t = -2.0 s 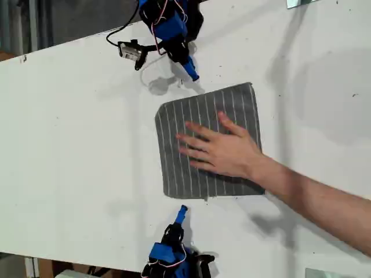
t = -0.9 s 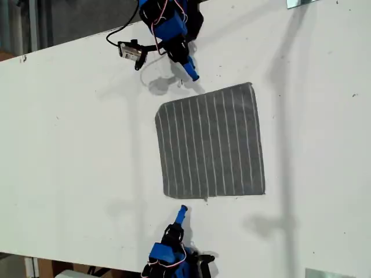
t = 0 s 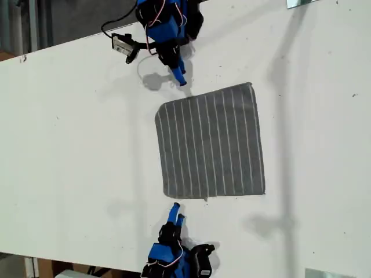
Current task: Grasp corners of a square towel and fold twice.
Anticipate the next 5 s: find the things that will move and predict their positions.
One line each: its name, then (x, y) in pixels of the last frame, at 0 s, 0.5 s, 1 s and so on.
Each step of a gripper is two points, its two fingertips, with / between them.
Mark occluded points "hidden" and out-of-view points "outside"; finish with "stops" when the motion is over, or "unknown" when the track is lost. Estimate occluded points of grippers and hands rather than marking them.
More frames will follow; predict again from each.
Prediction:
robot's left gripper: (181, 213)/(179, 205) (173, 210)/(169, 205) (173, 209)/(171, 204) (188, 199)/(188, 193) (190, 198)/(190, 191) (190, 198)/(191, 191) (196, 199)/(197, 191) (223, 197)/(226, 190) (247, 192)/(254, 184) (258, 184)/(267, 177) (255, 186)/(263, 179)
robot's right gripper: (182, 75)/(182, 66) (174, 80)/(176, 69) (193, 103)/(185, 86) (216, 82)/(206, 63) (241, 84)/(230, 67) (239, 86)/(230, 71) (239, 91)/(239, 90) stops

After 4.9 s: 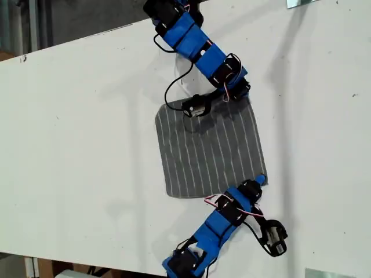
grey striped towel: (210, 143) (210, 143) (209, 143) (205, 144) (198, 148) (189, 152) (184, 154) stops
robot's left gripper: (256, 185)/(265, 178) (254, 186)/(262, 179) (256, 185)/(256, 184) (251, 190)/(252, 189) (233, 189)/(234, 188) (205, 188)/(205, 188) (181, 198)/(181, 198) (179, 201)/(179, 200) (183, 200)/(183, 200) (190, 198)/(190, 198) (193, 198)/(194, 195)
robot's right gripper: (238, 91)/(238, 90) (238, 91)/(238, 91) (238, 91)/(238, 91) (233, 87)/(233, 87) (213, 94)/(213, 94) (179, 111)/(179, 111) (157, 112)/(157, 112) (166, 111)/(165, 110) (172, 106)/(172, 106) (176, 106)/(175, 106) (179, 105)/(176, 100)

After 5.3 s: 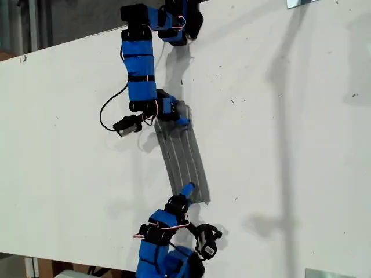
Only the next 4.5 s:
grey striped towel: (183, 154) (183, 154) (183, 154) (184, 155) (173, 130) (163, 106) (163, 113) (165, 120) (166, 121) (167, 122)
robot's left gripper: (190, 197)/(194, 187) (183, 203)/(187, 190) (184, 204)/(187, 191) (184, 212)/(185, 199) (185, 214)/(185, 202) (183, 212)/(183, 200) (181, 210)/(181, 199) (181, 210)/(181, 198) (180, 210)/(179, 198) (178, 215)/(175, 205)
robot's right gripper: (177, 103)/(169, 88) (166, 96)/(157, 77) (171, 101)/(164, 87) (174, 112)/(172, 107) (168, 84)/(168, 83) (154, 68)/(154, 68) (147, 105)/(147, 104) (149, 122)/(145, 109) (136, 83)/(138, 65) (172, 75)/(174, 67)

